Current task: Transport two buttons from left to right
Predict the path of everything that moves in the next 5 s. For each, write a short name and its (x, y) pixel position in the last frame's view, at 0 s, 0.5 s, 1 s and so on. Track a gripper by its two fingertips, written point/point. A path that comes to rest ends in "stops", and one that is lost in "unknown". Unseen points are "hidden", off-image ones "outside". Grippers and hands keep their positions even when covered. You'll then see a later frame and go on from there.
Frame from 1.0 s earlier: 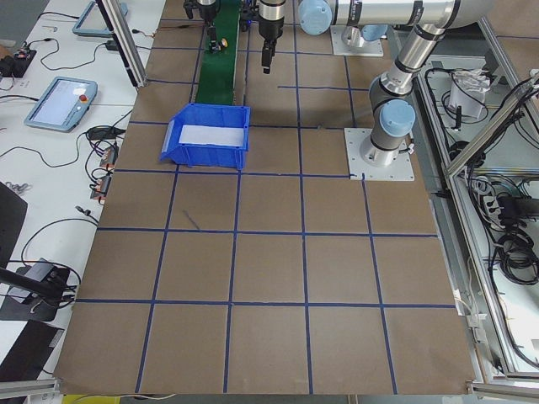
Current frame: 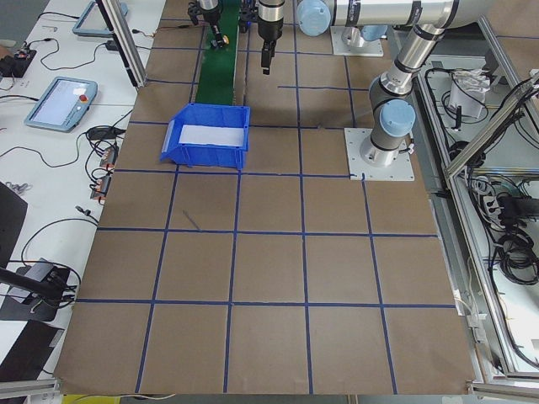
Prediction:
robot's right gripper: (220, 45)/(219, 40) (219, 24)/(217, 19) outside outside outside outside outside outside outside stops

